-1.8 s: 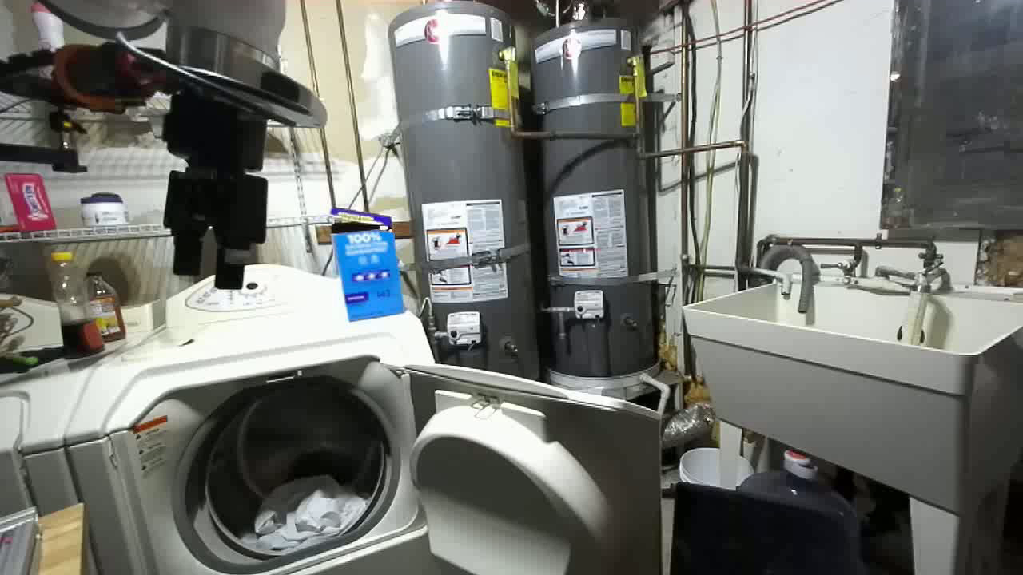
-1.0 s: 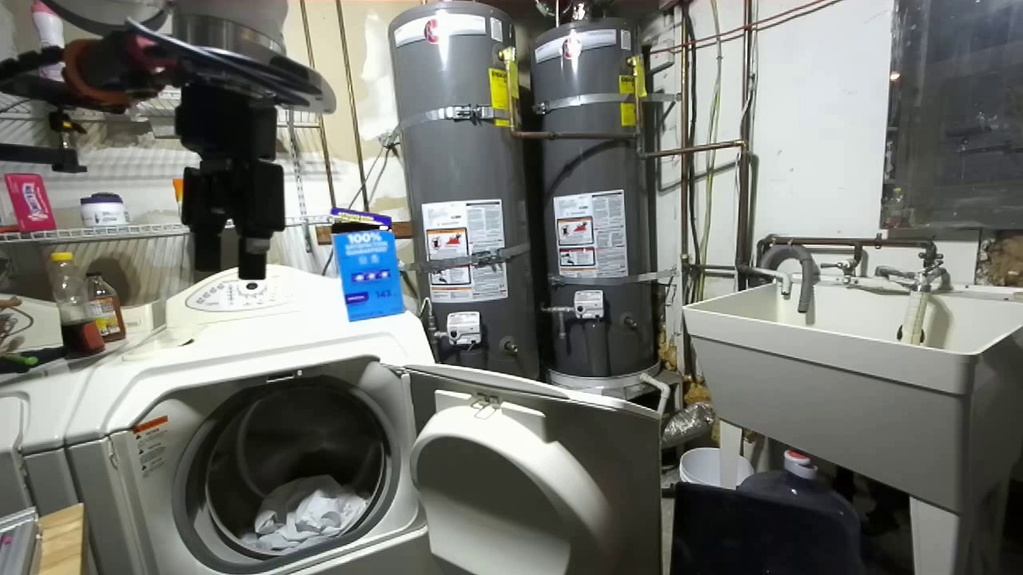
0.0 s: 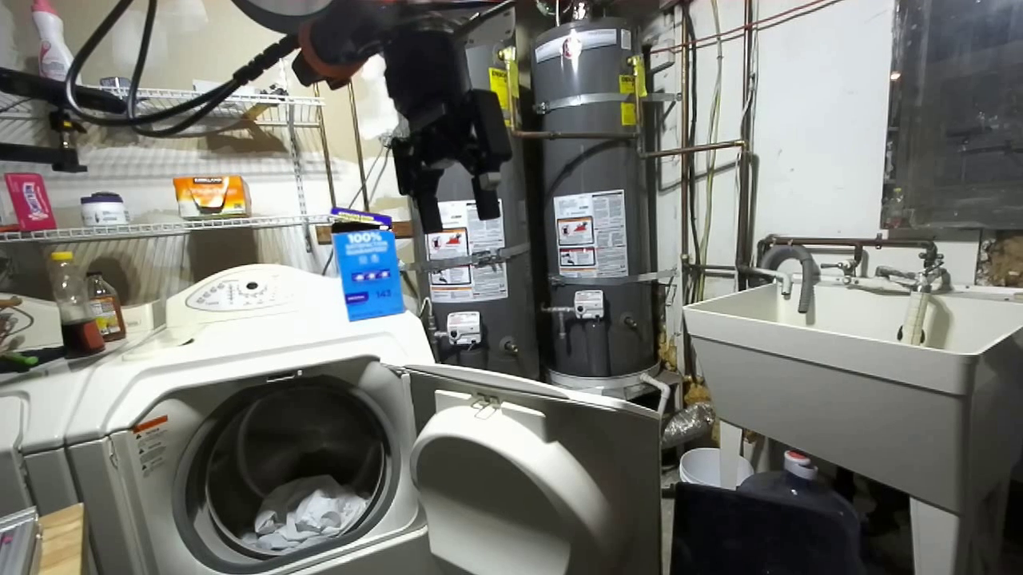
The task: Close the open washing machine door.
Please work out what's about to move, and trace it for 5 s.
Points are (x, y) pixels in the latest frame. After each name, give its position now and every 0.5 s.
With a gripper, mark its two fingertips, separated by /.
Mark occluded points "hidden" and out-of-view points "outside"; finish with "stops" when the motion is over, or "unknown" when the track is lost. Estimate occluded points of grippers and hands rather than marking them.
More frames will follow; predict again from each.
white washing machine door: (529, 489) (529, 489) (529, 489) (529, 489) (529, 489) (529, 489) (529, 489) (525, 490) (475, 495) (428, 495) (381, 494)
gripper: (493, 218)/(440, 233) (493, 217)/(441, 232) (558, 226)/(497, 242) (594, 290)/(538, 288) (589, 303)/(536, 300) (608, 340)/(557, 339) (596, 376)/(550, 370) (561, 400)/(516, 387) (501, 416)/(457, 394) (546, 372)/(502, 360) (525, 398)/(482, 380)

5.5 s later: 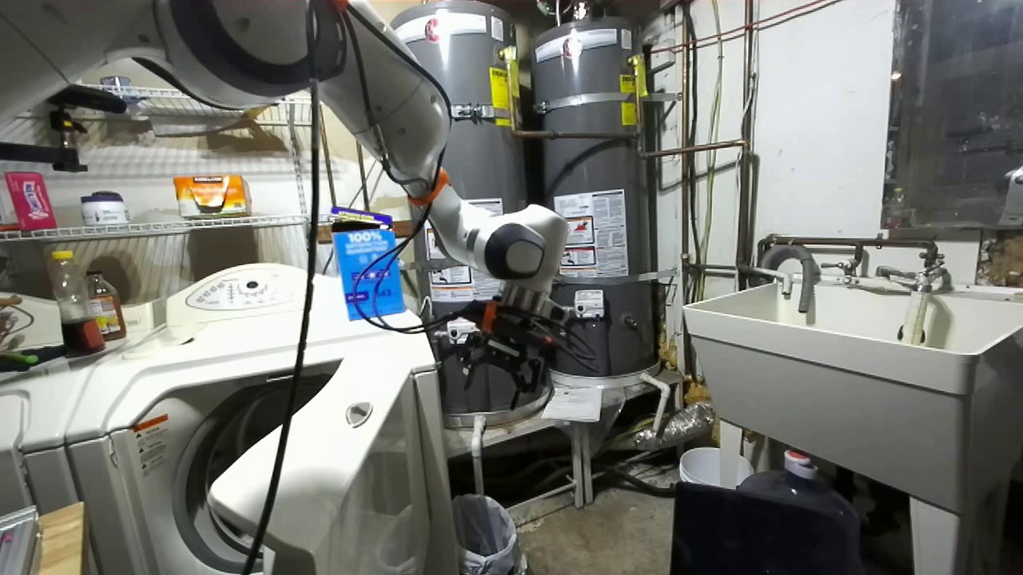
white washing machine door: (337, 494) (313, 491) (288, 488) (269, 486) stops
gripper: (514, 409)/(472, 391) (447, 457)/(406, 439) (417, 469)/(375, 453) (406, 461)/(365, 450) (405, 456)/(365, 450) (440, 452)/(397, 450) (441, 440)/(394, 441) (408, 433)/(361, 437) stops

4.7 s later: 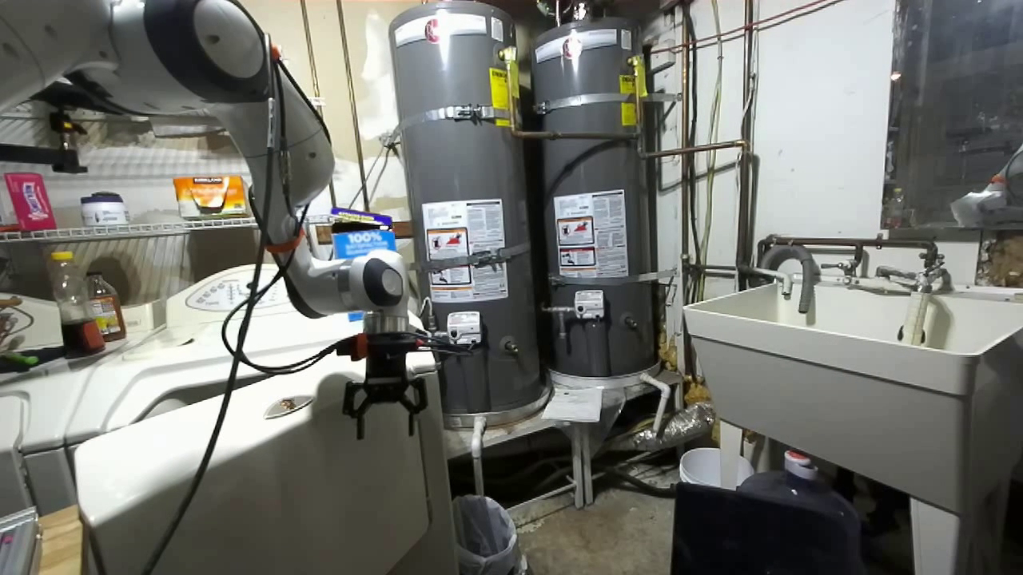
white washing machine door: (269, 486) (269, 486) (269, 486) (276, 483) (289, 478) (299, 474) stops
gripper: (411, 435)/(364, 439) (411, 435)/(364, 439) (411, 435)/(364, 439) (411, 435)/(364, 439) (412, 435)/(365, 439) (411, 435)/(364, 439) (411, 435)/(364, 439) (411, 435)/(364, 439) (411, 435)/(364, 439) (390, 450)/(342, 452) (312, 489)/(261, 491)

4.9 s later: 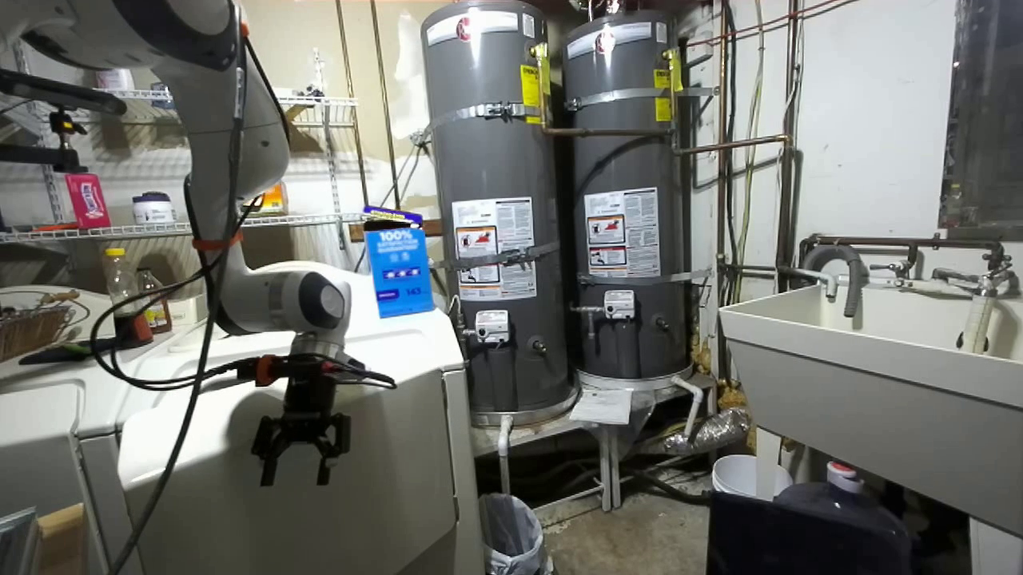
white washing machine door: (296, 473) (296, 473) (295, 471) (295, 467) (298, 461) (299, 460) stops
gripper: (324, 483)/(273, 485) (315, 483)/(267, 484) (334, 471)/(305, 467) (350, 435)/(319, 443) (382, 402)/(348, 415) (343, 457)/(307, 469) (339, 441)/(300, 464) (341, 435)/(301, 464) (346, 420)/(306, 448) (336, 373)/(303, 398) (336, 380)/(307, 408)

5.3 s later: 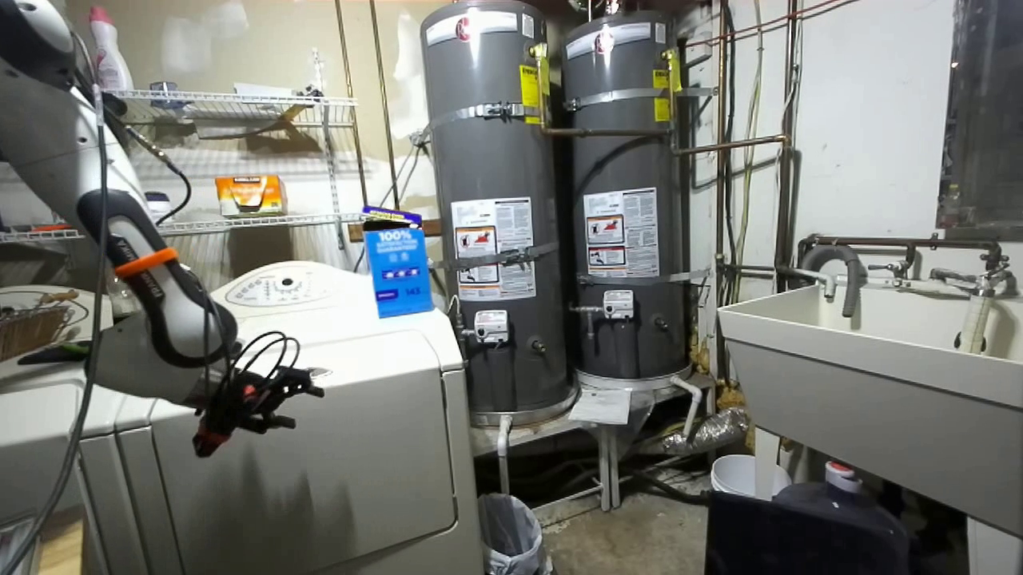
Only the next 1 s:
gripper: (320, 393)/(293, 421) (280, 449)/(257, 478) (303, 434)/(287, 455)

